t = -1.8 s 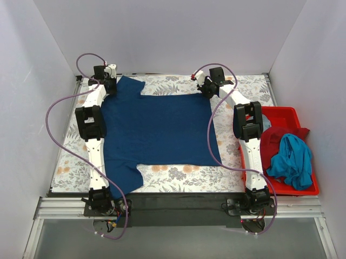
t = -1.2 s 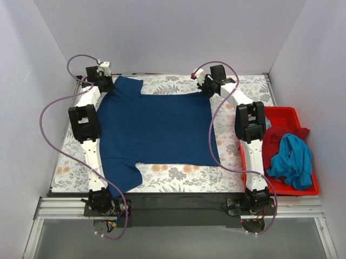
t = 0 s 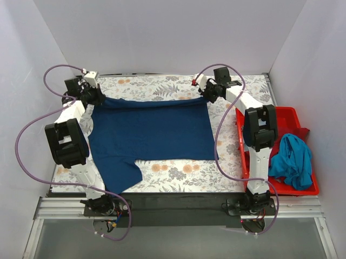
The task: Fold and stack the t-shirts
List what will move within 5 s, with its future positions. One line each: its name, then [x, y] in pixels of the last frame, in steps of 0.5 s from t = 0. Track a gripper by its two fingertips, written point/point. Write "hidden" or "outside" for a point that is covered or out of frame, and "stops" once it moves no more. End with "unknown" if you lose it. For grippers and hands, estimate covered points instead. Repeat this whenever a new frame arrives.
robot's left gripper: [105, 97]/[106, 98] [104, 108]/[105, 108] [104, 117]/[105, 117] [102, 111]/[102, 111] [104, 120]/[105, 120] [104, 119]/[104, 120] [103, 118]/[104, 118] [103, 123]/[103, 123] [92, 106]/[99, 106] [98, 113]/[104, 112] [101, 110]/[103, 110]
robot's right gripper: [205, 98]/[205, 98] [206, 107]/[206, 107] [205, 109]/[205, 109] [206, 108]/[206, 108] [206, 110]/[206, 110] [206, 109]/[206, 109] [206, 112]/[206, 112] [207, 114]/[207, 114] [207, 116]/[209, 107] [204, 113]/[205, 110] [205, 118]/[206, 116]

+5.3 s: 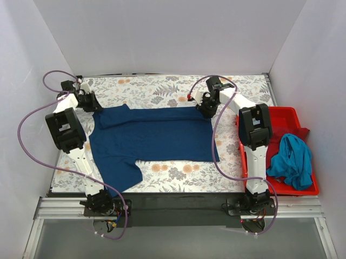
navy blue t-shirt: [148, 140] [148, 141] [148, 141] [148, 141] [149, 139] [150, 133] [150, 127] stops
robot's left gripper: [103, 109]/[104, 109] [114, 131]/[114, 131] [114, 144]/[115, 147] [101, 114]/[102, 114] [103, 123]/[104, 123] [104, 109]/[105, 109] [95, 94]/[108, 95] [102, 119]/[113, 126] [106, 133]/[116, 140] [108, 150]/[113, 158] [109, 152]/[113, 161]
robot's right gripper: [205, 118]/[206, 116] [207, 119]/[208, 117] [209, 118]/[210, 116] [204, 109]/[205, 107] [201, 118]/[202, 116] [202, 107]/[204, 103] [202, 113]/[208, 99] [210, 148]/[211, 139] [211, 151]/[212, 144] [213, 146]/[213, 146] [213, 146]/[213, 146]

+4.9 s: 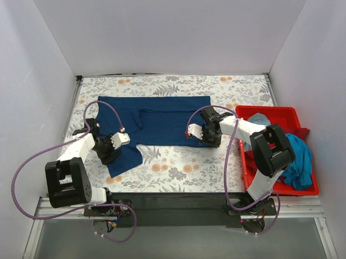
navy blue t-shirt: [150, 127] [150, 127] [153, 127] [155, 125] [156, 122] stops
robot's left gripper: [109, 152]/[113, 162] [109, 157]/[110, 160] [108, 153]/[108, 154] [107, 129]/[107, 129] [106, 115]/[106, 116] stops
robot's right gripper: [213, 146]/[213, 146] [213, 146]/[213, 146] [217, 149]/[217, 149] [216, 133]/[216, 133] [215, 123]/[215, 123] [214, 120]/[214, 120] [214, 120]/[214, 120] [213, 119]/[213, 119] [212, 118]/[212, 118] [212, 119]/[212, 119] [212, 119]/[213, 114]

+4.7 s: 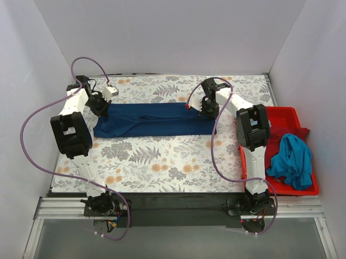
navy blue t-shirt: [155, 120] [155, 120] [155, 120] [156, 124] [159, 129] stops
robot's left gripper: [107, 116]/[107, 116] [100, 115]/[104, 117] [98, 125]/[104, 125] [101, 136]/[104, 136] [101, 140]/[106, 140] [117, 134]/[123, 137] [123, 141]/[128, 144] [124, 141]/[127, 143] [128, 130]/[129, 130] [135, 122]/[136, 122] [135, 119]/[136, 119]
robot's right gripper: [212, 119]/[212, 119] [213, 118]/[215, 109] [207, 123]/[209, 120] [207, 131]/[209, 129] [212, 142]/[215, 139] [205, 141]/[207, 138] stops

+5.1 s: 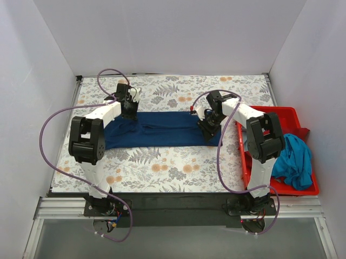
navy blue t-shirt: [159, 129] [159, 129] [159, 130] [161, 131] [167, 136] [167, 136] [167, 137] [170, 137] [170, 136] [171, 128] [171, 124]
robot's left gripper: [136, 119]/[136, 120] [137, 119]/[143, 120] [125, 127]/[130, 127] [123, 134]/[127, 133] [146, 99]/[151, 100] [142, 109]/[146, 109] [154, 111]/[158, 112] [151, 115]/[157, 116] [153, 126]/[156, 126] [156, 117]/[158, 117] [155, 111]/[158, 111]
robot's right gripper: [205, 142]/[207, 140] [204, 140]/[207, 138] [199, 126]/[201, 124] [201, 137]/[202, 134] [182, 167]/[182, 165] [187, 162]/[188, 160] [180, 172]/[180, 169] [183, 126]/[185, 124] [185, 126]/[186, 126] [188, 115]/[189, 115] [188, 110]/[190, 109]

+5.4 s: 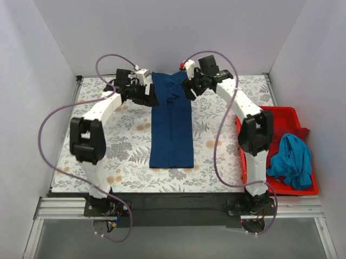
navy blue t-shirt: [171, 121] [171, 121] [171, 121] [171, 121] [171, 121] [171, 119] [171, 114] [171, 111] stops
robot's left gripper: [148, 101]/[160, 104] [145, 119]/[152, 135] [155, 161]/[155, 171] [157, 162]/[156, 168] [160, 174]/[160, 175] [157, 150]/[157, 151] [157, 126]/[157, 127] [158, 112]/[158, 113] [157, 111]/[157, 112] [154, 100]/[157, 104] [158, 113]/[167, 115]
robot's right gripper: [186, 97]/[194, 88] [192, 125]/[195, 107] [191, 172]/[188, 162] [188, 166]/[186, 162] [187, 175]/[187, 175] [188, 150]/[188, 150] [187, 126]/[187, 126] [186, 112]/[186, 112] [185, 113]/[185, 113] [187, 111]/[187, 100] [177, 119]/[184, 108]

